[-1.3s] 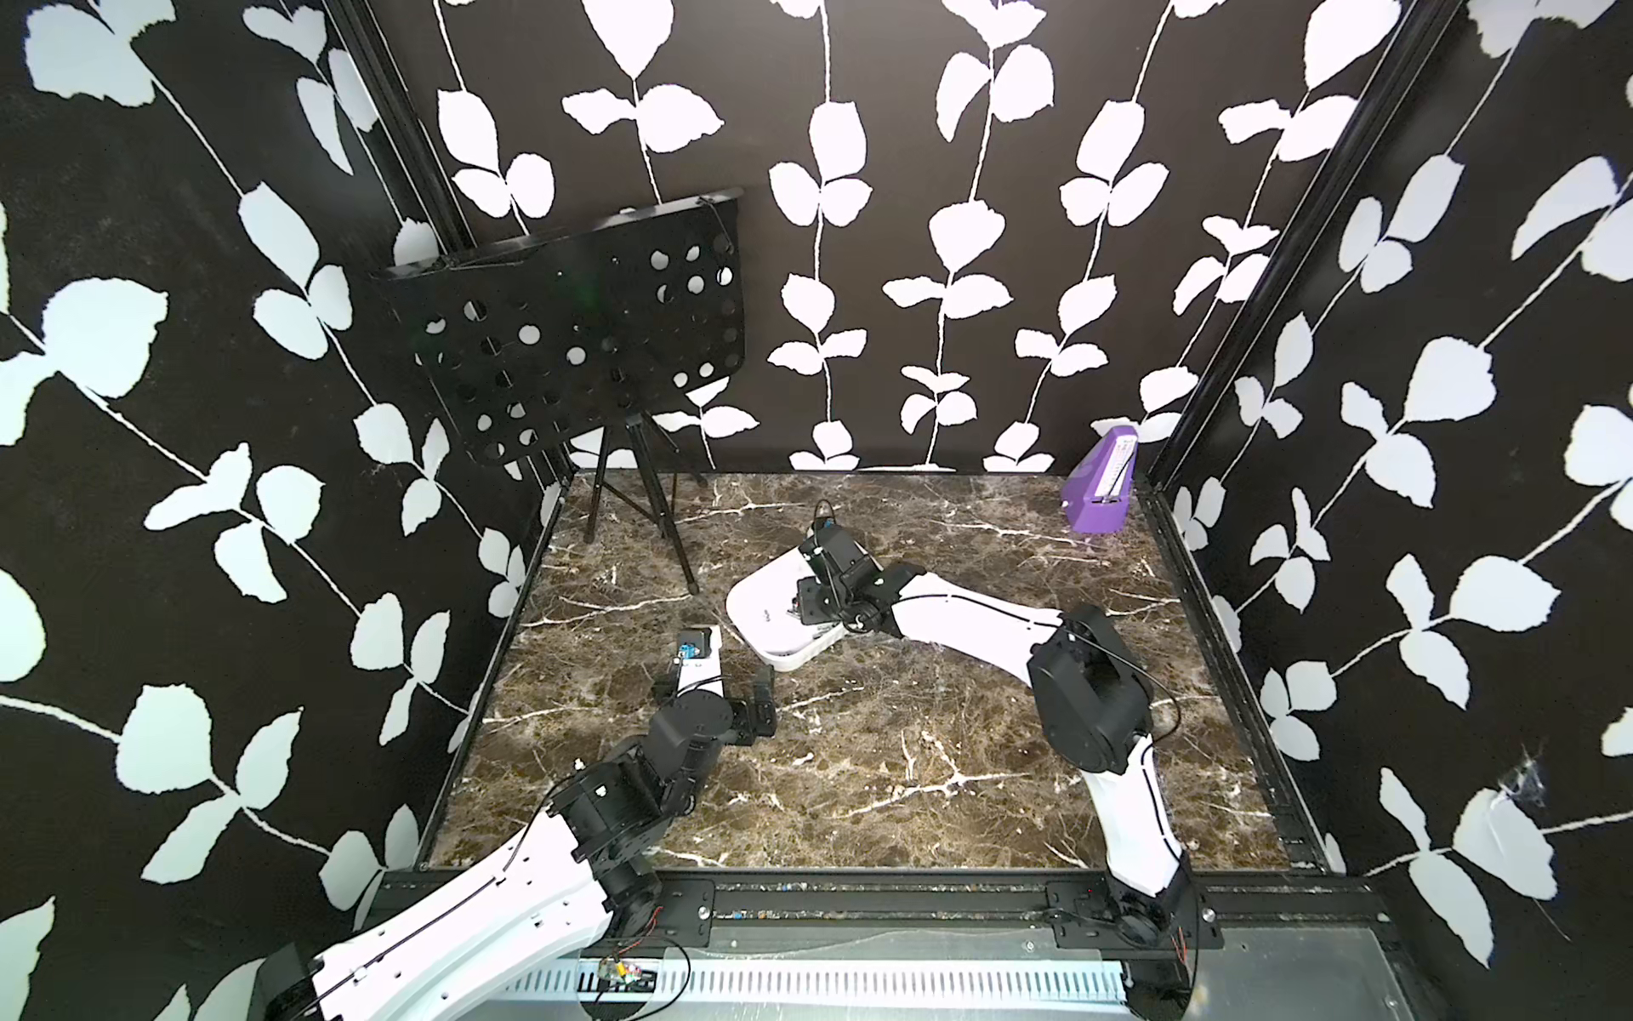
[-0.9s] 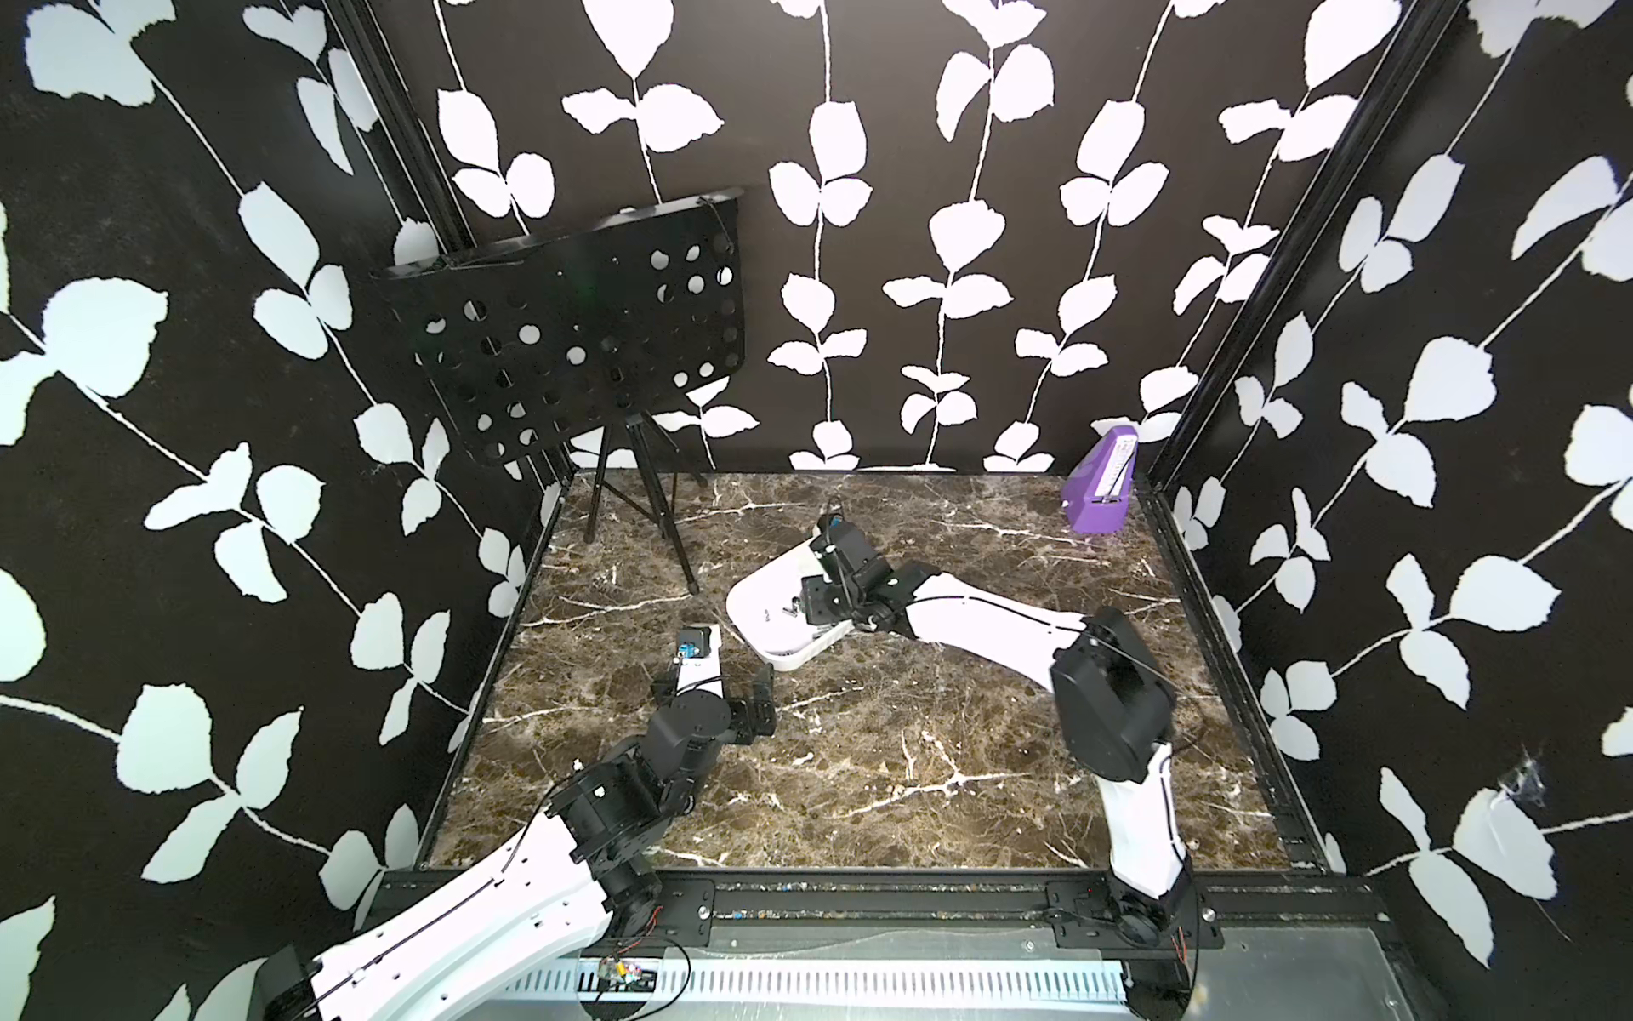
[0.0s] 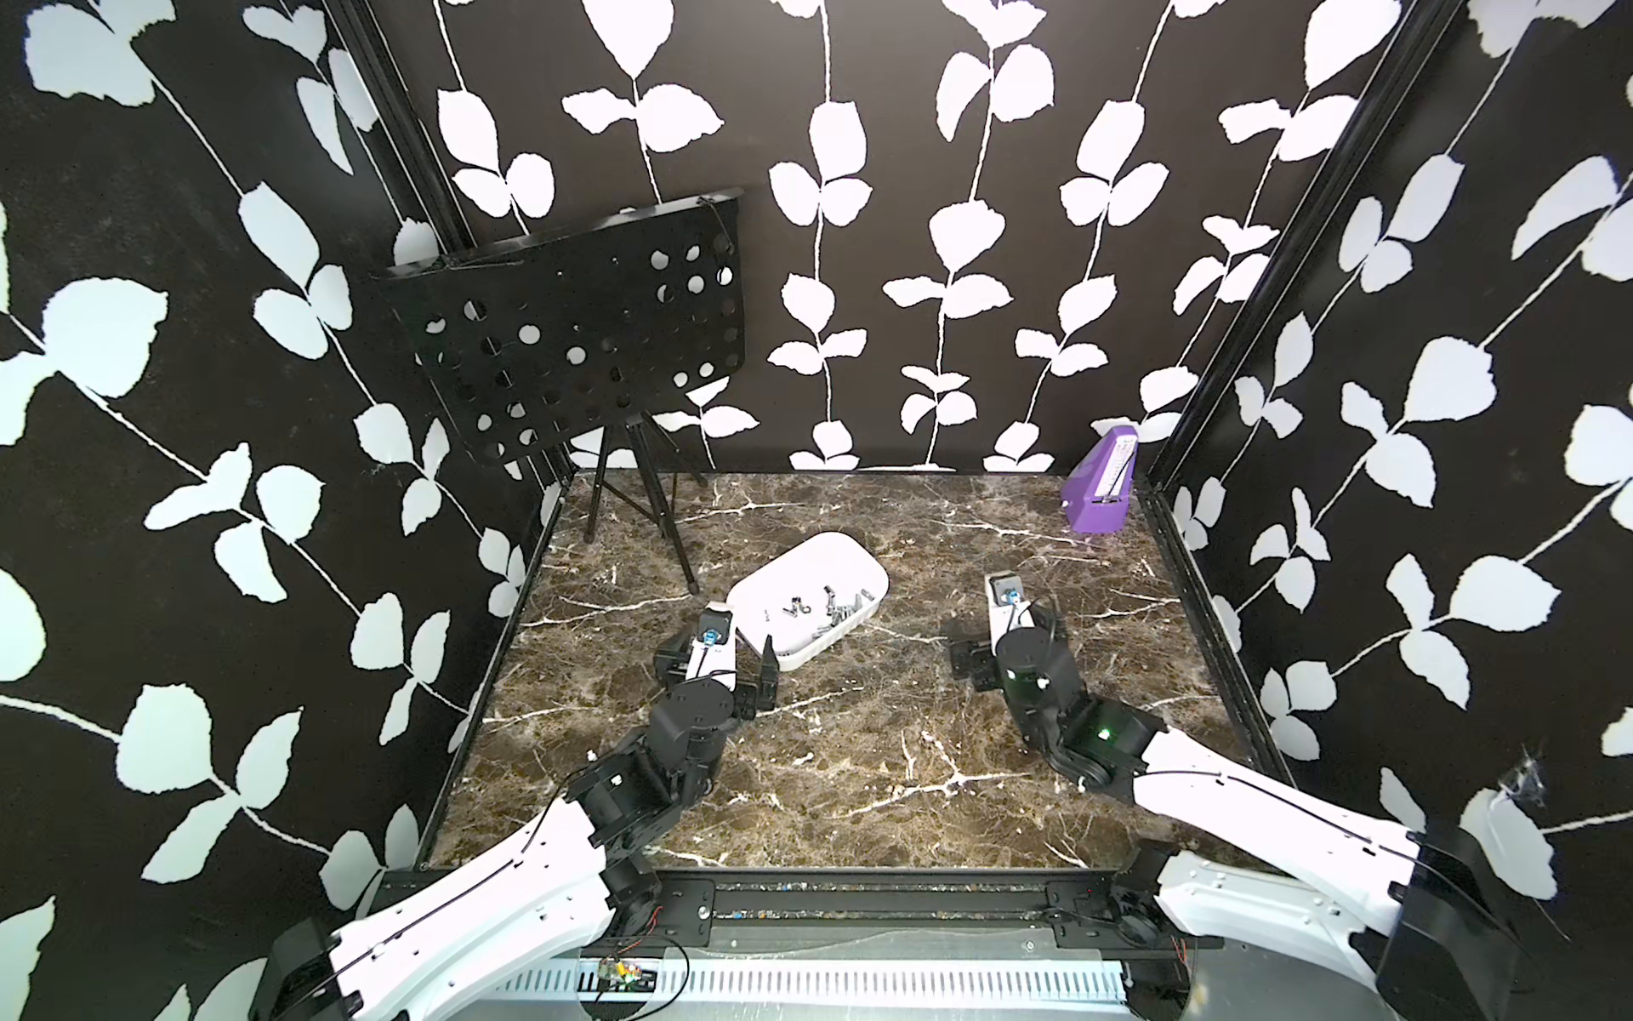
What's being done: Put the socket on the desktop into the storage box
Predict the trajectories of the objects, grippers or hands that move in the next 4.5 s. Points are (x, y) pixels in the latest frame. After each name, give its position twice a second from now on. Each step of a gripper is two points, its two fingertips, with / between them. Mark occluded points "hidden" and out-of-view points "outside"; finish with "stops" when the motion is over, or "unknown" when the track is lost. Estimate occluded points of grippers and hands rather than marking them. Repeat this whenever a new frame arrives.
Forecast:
robot's left gripper: (697, 628)/(768, 638) (640, 614)/(709, 619) (611, 627)/(676, 628) (613, 625)/(676, 625) (622, 608)/(684, 607) stops
robot's right gripper: (954, 620)/(1022, 607) (1038, 621)/(1112, 625) (1069, 636)/(1143, 640) (1065, 652)/(1133, 653) (1057, 641)/(1122, 641) (1046, 619)/(1108, 618) stops

